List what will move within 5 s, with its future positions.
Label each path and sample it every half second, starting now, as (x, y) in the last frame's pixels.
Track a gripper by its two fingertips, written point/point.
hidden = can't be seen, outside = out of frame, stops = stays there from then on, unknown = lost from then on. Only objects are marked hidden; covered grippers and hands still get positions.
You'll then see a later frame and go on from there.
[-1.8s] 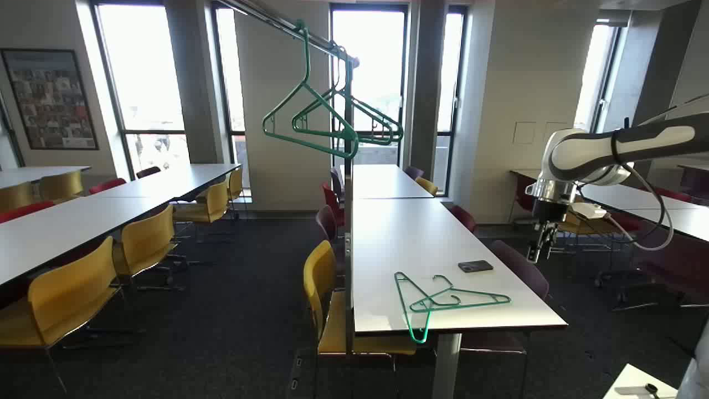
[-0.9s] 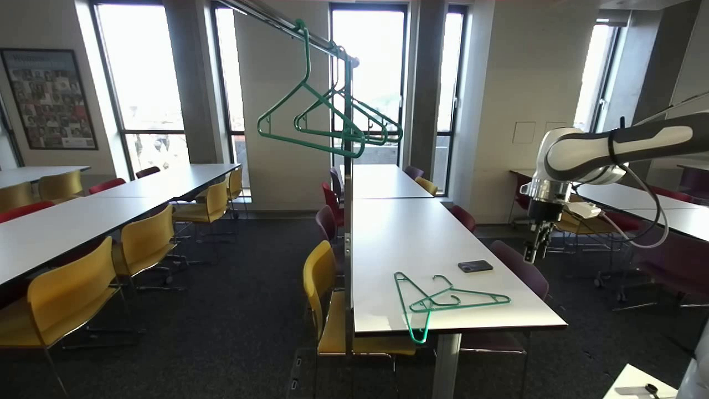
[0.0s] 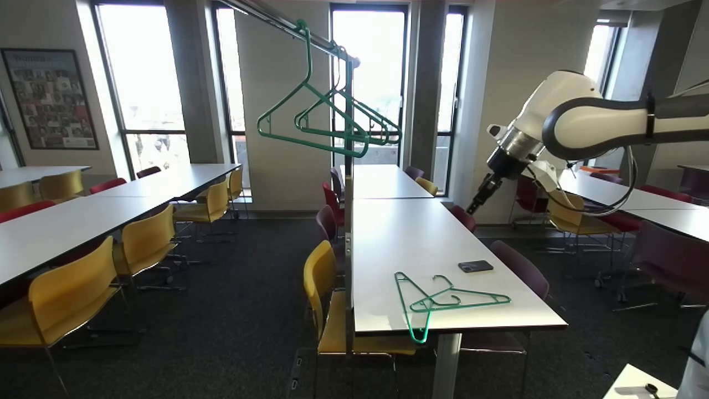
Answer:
green plastic hanger: (340, 104) (339, 104) (339, 104) (340, 104) (339, 104) (340, 104) (340, 104) (336, 103) (331, 102) (325, 103) (318, 105)
green plastic hanger: (347, 104) (347, 104) (347, 104) (347, 104) (347, 104) (347, 104) (344, 103) (340, 103) (333, 102) (327, 102) (322, 104)
gripper: (475, 203)/(468, 214) (469, 191)/(460, 200) (466, 179)/(459, 193) (437, 148)/(431, 165) (411, 131)/(404, 147) (400, 111)/(392, 127) (377, 117)/(372, 133) (362, 116)/(361, 134) (349, 116)/(351, 136) (339, 119)/(344, 141) (330, 126)/(339, 150)

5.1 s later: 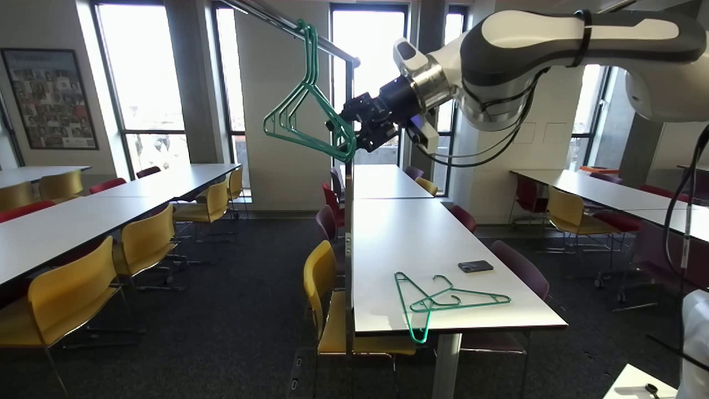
green plastic hanger: (316, 105) (319, 106) (324, 104) (324, 104) (326, 104) (324, 104) (322, 104) (329, 104) stops
green plastic hanger: (320, 104) (327, 105) (342, 104) (334, 104) stops
gripper: (328, 128)/(338, 152) (343, 121)/(350, 145) (369, 103)/(374, 126) (372, 109)/(378, 132) (358, 114)/(367, 140) (348, 114)/(360, 142) (343, 114)/(357, 144) (380, 113)/(398, 142) (439, 142)/(466, 164) (471, 189)/(491, 205) (488, 221)/(497, 237)

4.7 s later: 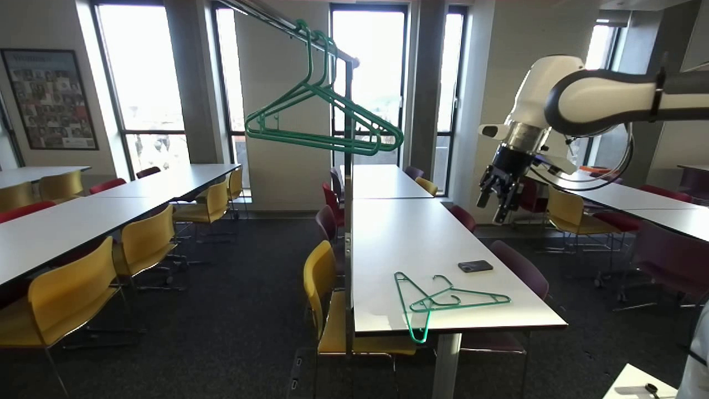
green plastic hanger: (329, 104) (328, 104) (327, 104) (324, 104) (322, 103) (319, 103) (318, 103) stops
gripper: (480, 207)/(495, 223) (494, 231)/(497, 245) (493, 232)/(490, 245) (489, 235)/(486, 248) (474, 251)/(469, 265) (470, 263)/(464, 276) (472, 267)/(465, 279) (472, 267)/(465, 278) (471, 276)/(469, 290) (461, 293)/(467, 306) (458, 292)/(467, 304)

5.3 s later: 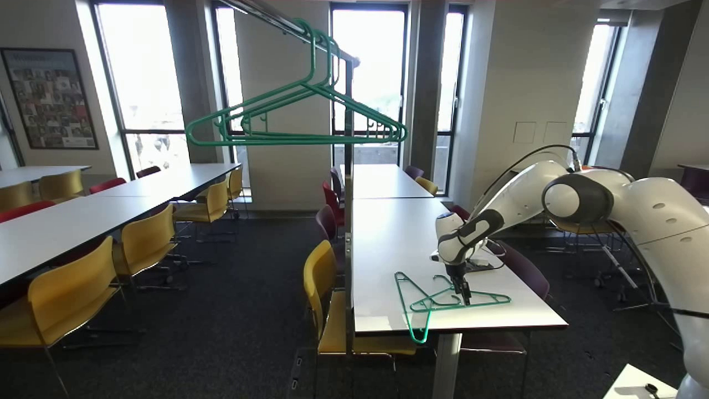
green plastic hanger: (458, 296) (458, 296) (458, 296) (460, 297) (463, 291) (461, 275) (458, 262) (456, 243) (454, 216) (454, 190) (450, 162)
gripper: (459, 294)/(468, 305) (462, 298)/(471, 309) (466, 302)/(474, 312) (471, 308)/(474, 311) (473, 306)/(474, 307) (465, 287)/(465, 288) (459, 273)/(459, 275) (455, 256)/(454, 258) (452, 230)/(451, 232) (452, 206)/(450, 208) (448, 179)/(447, 182)

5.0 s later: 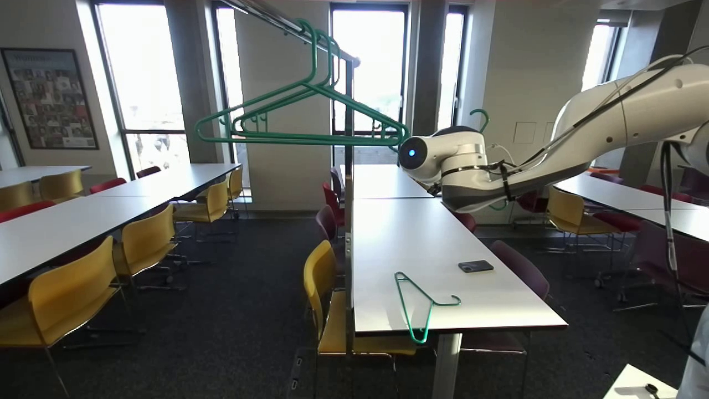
green plastic hanger: (302, 102) (300, 102) (311, 102) (308, 102) (311, 102) (311, 102) (311, 102) (306, 102) (284, 101) (268, 99) (264, 96)
green plastic hanger: (314, 103) (318, 103) (317, 103) (315, 103) (316, 103) (320, 103) (321, 103) (316, 101) (293, 97) (276, 93) (274, 94)
green plastic hanger: (321, 104) (326, 104) (326, 104) (325, 104) (325, 104) (326, 104) (327, 104) (323, 105) (314, 100) (308, 96) (308, 99)
green plastic hanger: (450, 162) (438, 148) (430, 143) (421, 142) (412, 142) (408, 140) (401, 130) (387, 87) (380, 71) (373, 72) (368, 78)
gripper: (448, 179)/(447, 182) (444, 174)/(442, 176) (434, 170)/(432, 172) (423, 170)/(422, 173) (411, 172)/(410, 174) (410, 174)/(409, 176) (411, 166)/(410, 169) (414, 100)/(413, 103) (402, 81)/(402, 84) (388, 91)/(389, 94) (380, 98)/(381, 101)

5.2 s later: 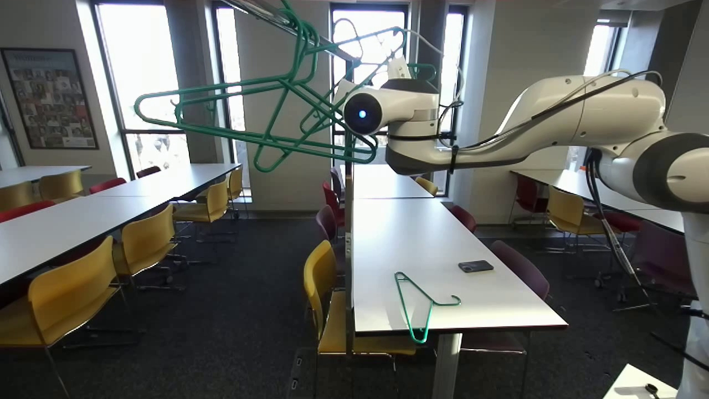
green plastic hanger: (263, 95) (249, 93) (232, 89) (224, 89) (219, 90) (218, 91) (214, 90) (254, 97) (249, 97) (270, 97) (300, 98)
green plastic hanger: (274, 94) (265, 93) (251, 90) (244, 87) (240, 85) (239, 86) (233, 85) (245, 92) (251, 94) (275, 96) (301, 98)
green plastic hanger: (308, 100) (302, 101) (293, 101) (287, 99) (282, 98) (282, 97) (282, 95) (282, 98) (272, 96) (285, 96) (306, 99)
green plastic hanger: (366, 81) (357, 90) (350, 99) (345, 102) (340, 103) (338, 103) (338, 106) (338, 111) (342, 106) (342, 101) (341, 98)
gripper: (378, 100)/(379, 103) (373, 110)/(374, 113) (367, 126)/(368, 129) (358, 132)/(358, 136) (350, 133)/(349, 136) (349, 131)/(345, 140) (353, 132)/(339, 155) (346, 160)/(333, 188) (349, 183)/(340, 211) (351, 199)/(350, 228) (328, 224)/(323, 255)

